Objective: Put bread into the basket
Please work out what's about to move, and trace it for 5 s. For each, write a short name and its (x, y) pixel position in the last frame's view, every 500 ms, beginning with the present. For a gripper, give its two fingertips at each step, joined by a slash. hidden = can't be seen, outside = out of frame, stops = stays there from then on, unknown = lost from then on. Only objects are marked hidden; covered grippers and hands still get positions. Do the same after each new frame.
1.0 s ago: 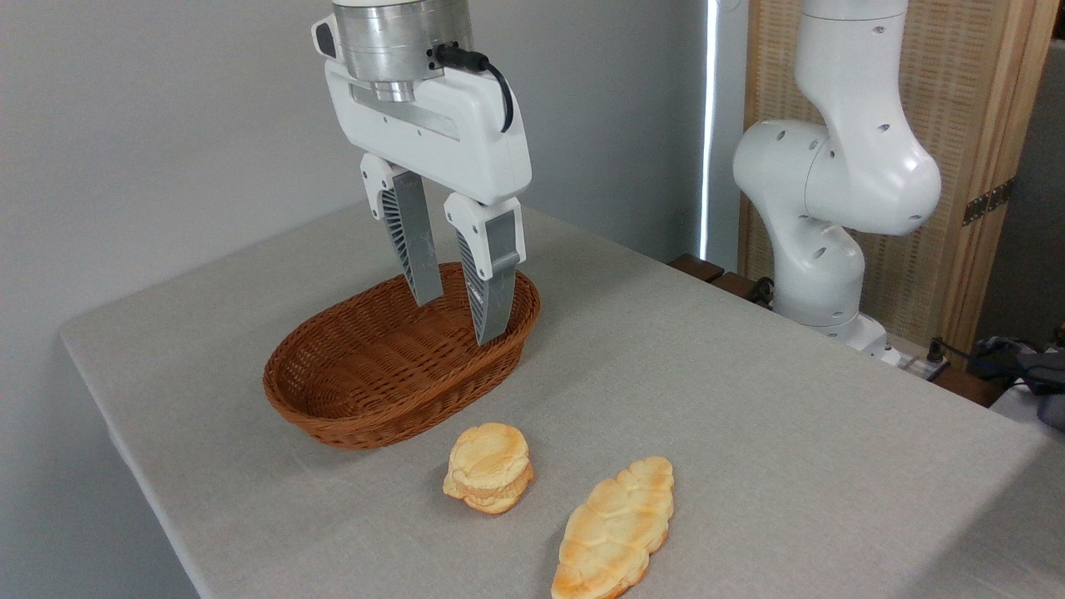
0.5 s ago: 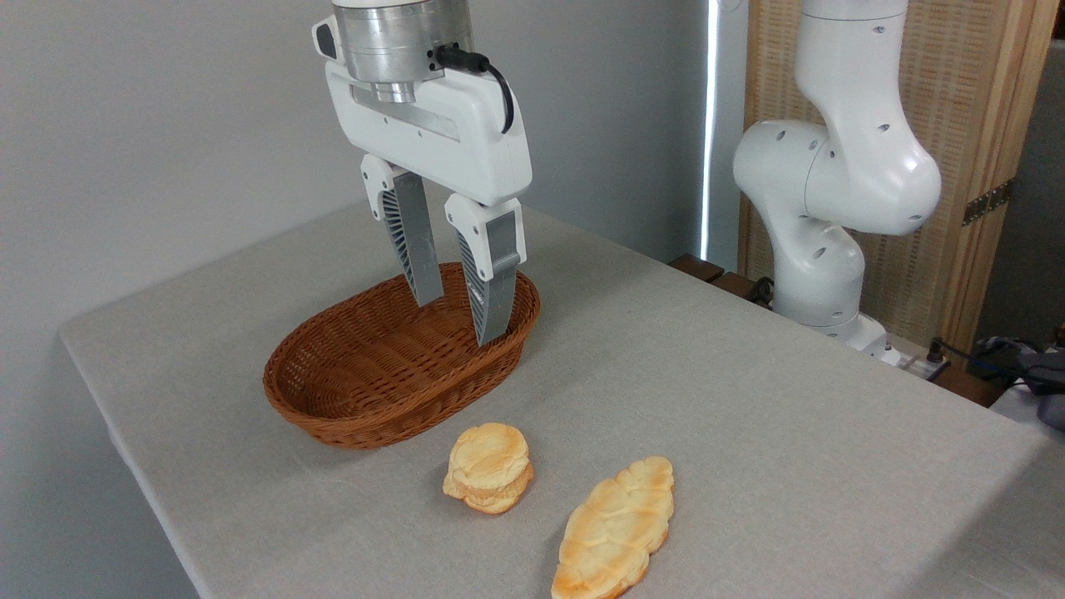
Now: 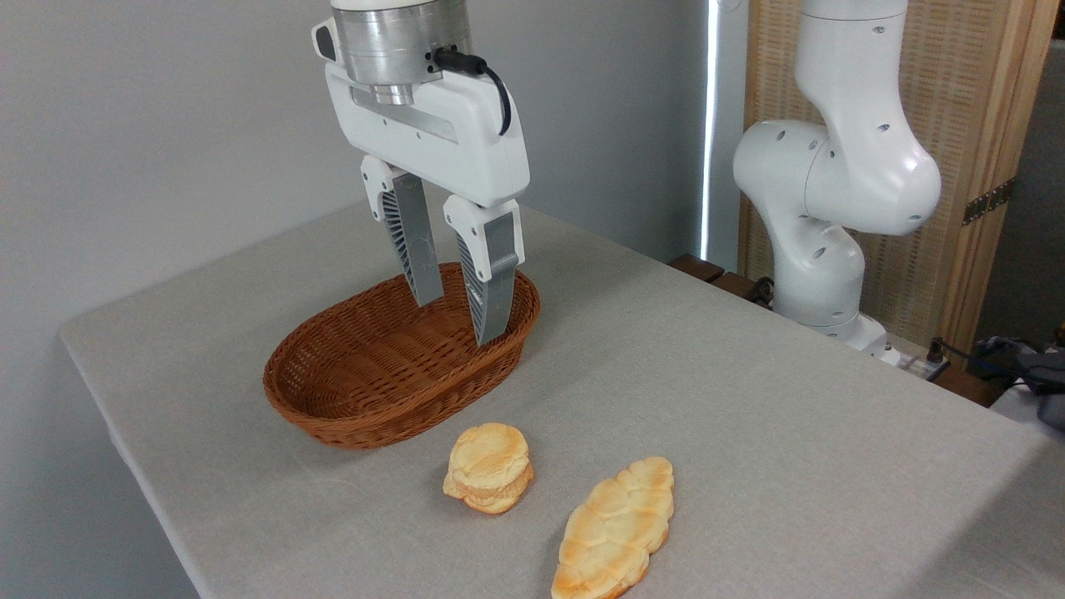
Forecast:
round layered bread bun: (489, 468) (489, 468) (489, 468) (489, 468) (488, 470) (487, 473) (488, 474) (493, 474) (495, 472) (472, 457) (433, 433)
white gripper with gray fingers: (429, 301)/(489, 341) (431, 328)/(489, 369) (434, 399)/(489, 444) (459, 420)/(507, 466) (464, 434)/(505, 478) (464, 448)/(498, 489) (468, 459)/(494, 499) (479, 466)/(497, 508) (489, 472)/(504, 516) (468, 458)/(484, 501) (426, 430)/(445, 470)

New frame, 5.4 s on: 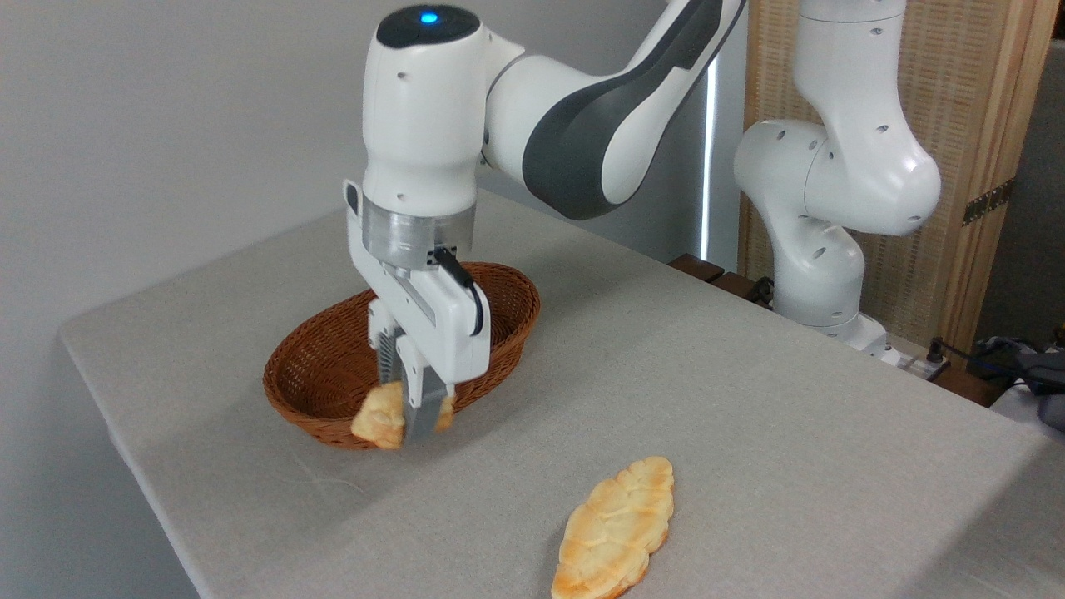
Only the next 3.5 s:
round layered bread bun: (401, 414) (387, 395) (373, 376) (363, 363) (371, 370) stops
white gripper with gray fingers: (393, 408)/(414, 446) (374, 391)/(402, 427) (355, 374)/(391, 408) (333, 353)/(379, 386) (302, 312)/(369, 353) (316, 289)/(385, 329) (360, 277)/(420, 313) (386, 270)/(441, 303)

